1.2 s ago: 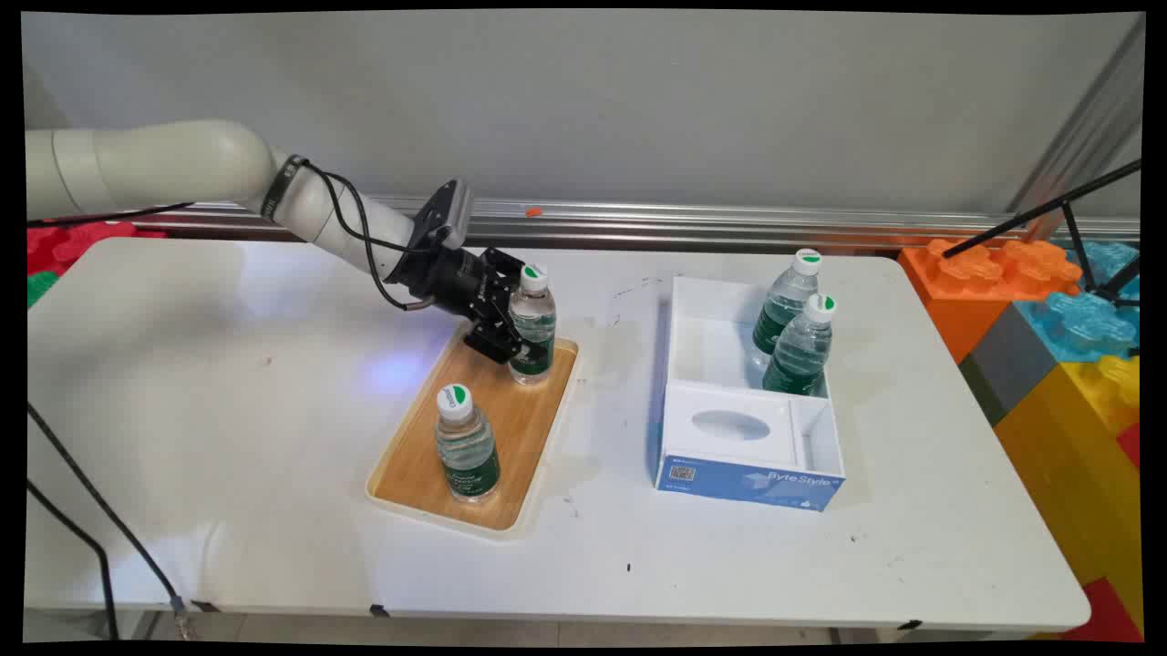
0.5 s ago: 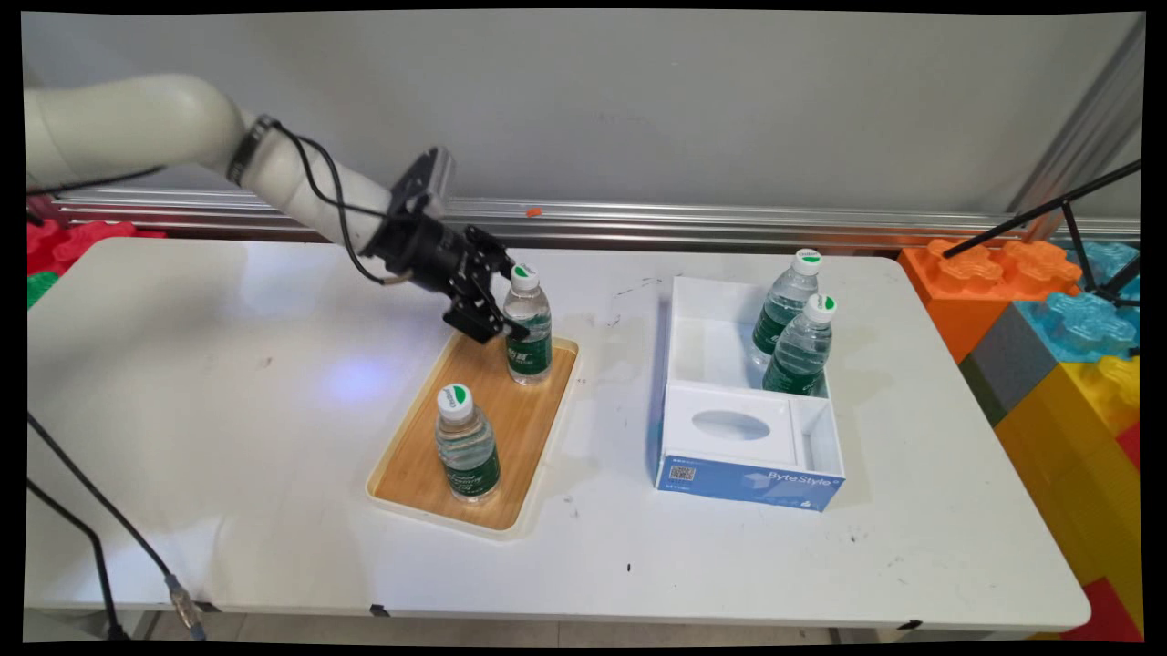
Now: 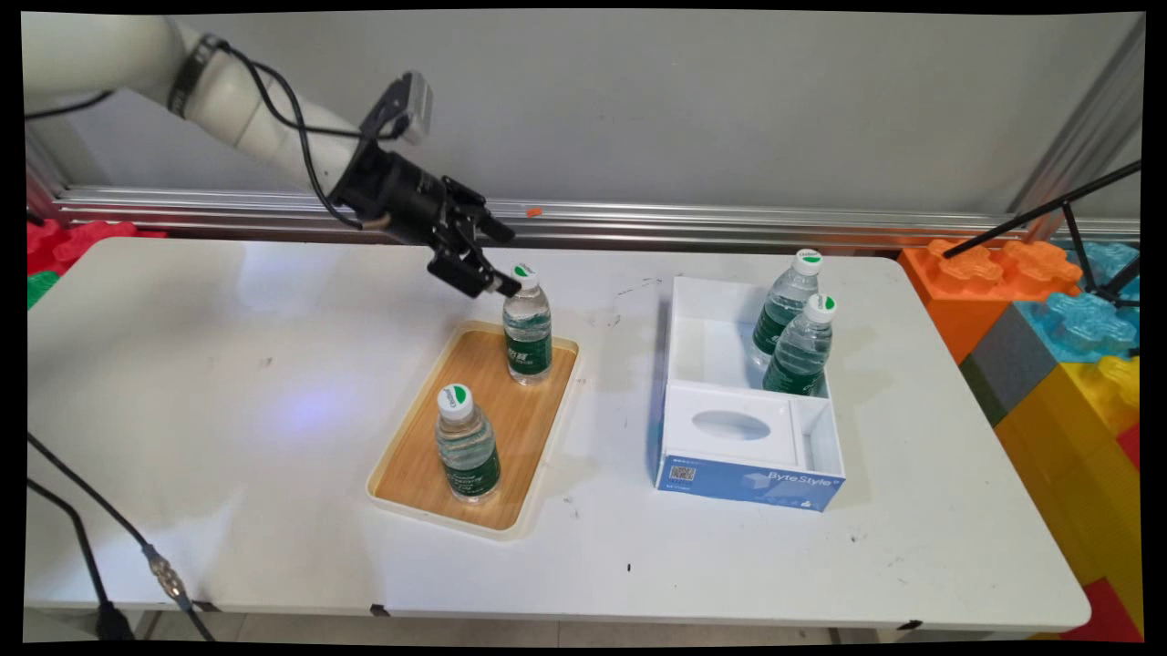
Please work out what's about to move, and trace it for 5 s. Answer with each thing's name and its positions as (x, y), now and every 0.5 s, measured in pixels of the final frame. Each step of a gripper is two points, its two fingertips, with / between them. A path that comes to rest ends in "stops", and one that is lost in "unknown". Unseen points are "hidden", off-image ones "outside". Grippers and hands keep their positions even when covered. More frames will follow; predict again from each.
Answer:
water bottle with green label: (800, 354) (800, 354) (800, 354) (800, 354) (800, 354) (800, 354) (800, 354) (800, 354) (801, 352) (802, 336) (791, 271)
black robot gripper: (518, 290)/(512, 235) (557, 264)/(540, 223) (636, 296)/(608, 257) (722, 332)/(693, 288) (782, 360)/(753, 312) (806, 381)/(780, 327) (822, 384)/(795, 328) (837, 384)/(808, 329) (835, 374)/(814, 333) (839, 356)/(817, 316) (834, 283)/(813, 247)

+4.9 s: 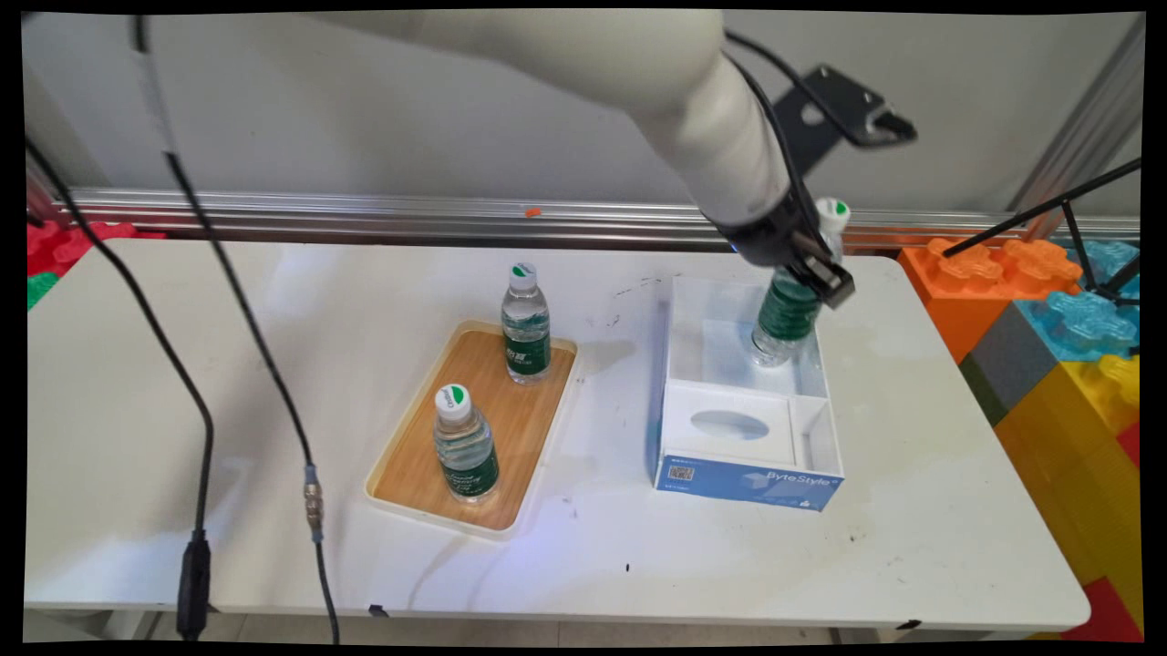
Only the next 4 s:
water bottle with green label: (800, 279) (731, 217) (611, 216) (541, 239) (490, 269) (439, 299) (442, 327) (446, 338) (449, 339)
black robot gripper: (844, 292)/(822, 255) (767, 230)/(751, 195) (639, 233)/(628, 195) (563, 256)/(556, 218) (507, 285)/(503, 248) (451, 313)/(450, 277) (450, 343)/(451, 304) (447, 359)/(453, 310) (445, 370)/(456, 302)

